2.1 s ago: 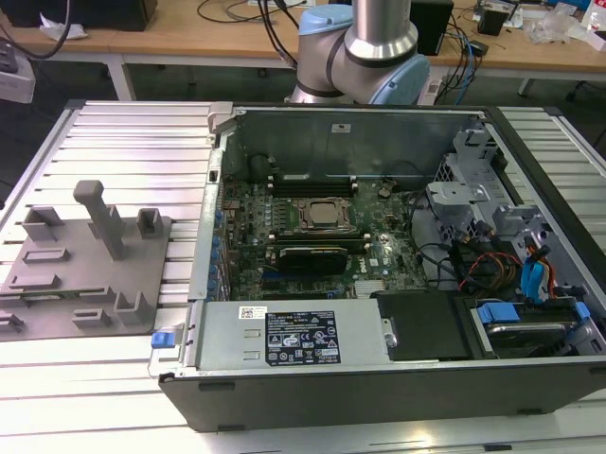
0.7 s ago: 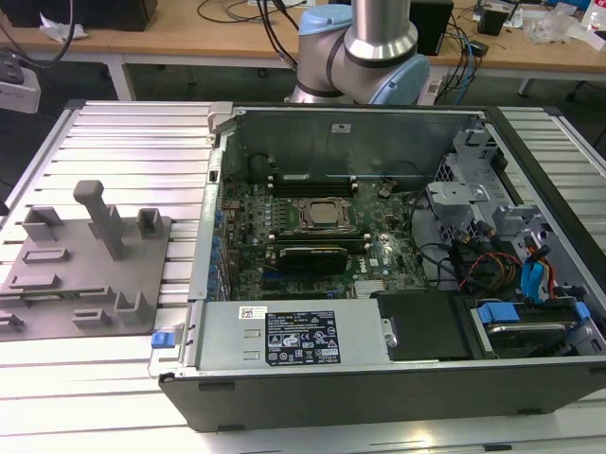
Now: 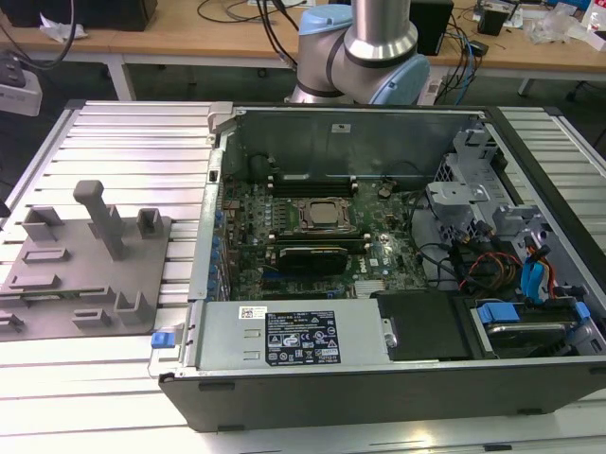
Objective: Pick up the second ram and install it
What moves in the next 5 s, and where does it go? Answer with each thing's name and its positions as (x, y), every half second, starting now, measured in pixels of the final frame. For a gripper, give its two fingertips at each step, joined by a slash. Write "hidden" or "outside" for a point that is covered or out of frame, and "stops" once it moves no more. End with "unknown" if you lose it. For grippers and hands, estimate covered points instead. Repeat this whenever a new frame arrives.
gripper: outside outside (1, 221)/outside (2, 222)/outside (3, 224)/outside (5, 226)/outside (7, 229)/outside (8, 230)/(0, 244) stops

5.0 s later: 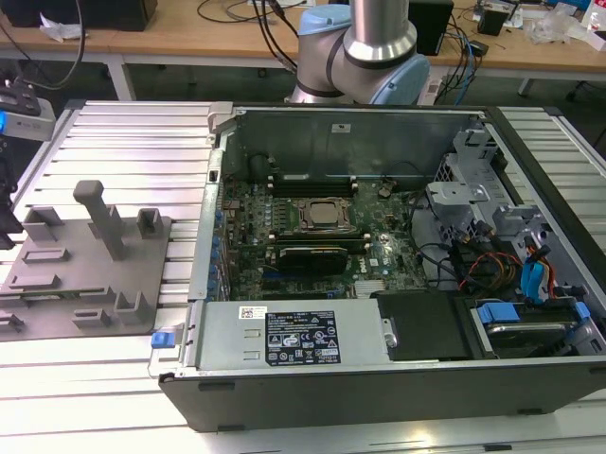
gripper: (11, 234)/(3, 248) (11, 235)/(4, 249) (12, 236)/(5, 250) (14, 238)/(6, 252) (16, 240)/(9, 255) (17, 242)/(10, 256) (18, 244)/(11, 258) (20, 245)/(13, 259) (21, 247)/(14, 260) (22, 249)/(15, 263) (25, 252)/(18, 266)

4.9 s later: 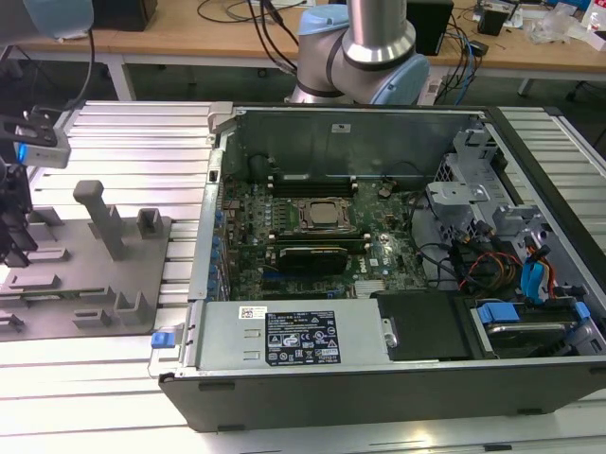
gripper: (25, 252)/(18, 266) (27, 255)/(20, 268) (30, 259)/(23, 272) (33, 266)/(27, 279) (41, 280)/(35, 294) (50, 288)/(45, 302) (53, 290)/(48, 304) (53, 292)/(49, 305) (52, 297)/(51, 299) stops

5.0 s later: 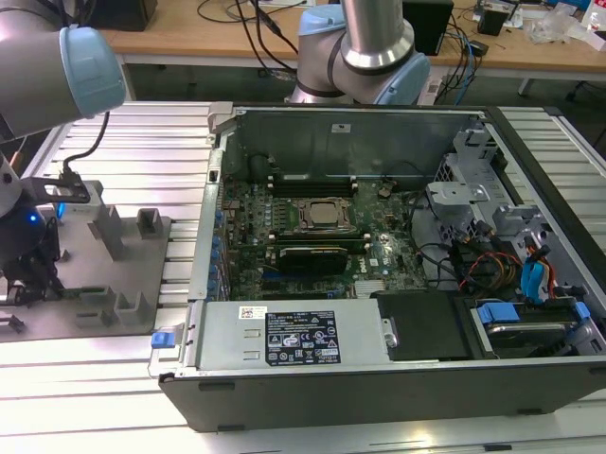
green RAM stick: (50, 295) (47, 291) (44, 286) (41, 282) (37, 278) (34, 275) (30, 271) (26, 266) (21, 261) (17, 255) (9, 246)
gripper: (51, 296)/(50, 298) (47, 292)/(46, 294) (44, 288)/(43, 290) (41, 283)/(40, 286) (38, 280)/(37, 283) (35, 277)/(34, 279) (32, 273)/(31, 275) (27, 267)/(27, 269) (24, 263)/(23, 265) (20, 257)/(19, 260) (11, 247)/(10, 249)

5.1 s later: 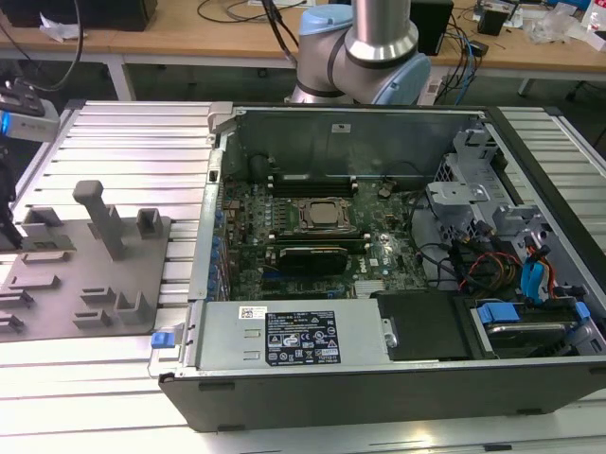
green RAM stick: (8, 244) (3, 235) (0, 225) (0, 214) (0, 203) (0, 192) (0, 170) (0, 155) stops
gripper: (11, 246)/(9, 248) (4, 237)/(2, 240) outside outside outside outside outside outside outside outside outside

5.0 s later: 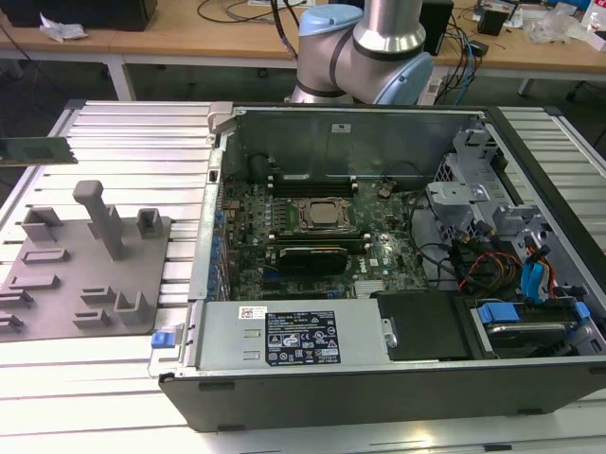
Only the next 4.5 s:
green RAM stick: (0, 152) (13, 152) (28, 151) (46, 150) (65, 150) (81, 144) (97, 138) (112, 131) (136, 125) (162, 123)
gripper: outside (19, 150)/(18, 152) (35, 149)/(34, 152) (54, 149)/(53, 151) (71, 147)/(70, 150) (87, 145)/(87, 147) (102, 138)/(101, 140) (117, 129)/(116, 131) (141, 122)/(141, 124) (173, 120)/(173, 122)

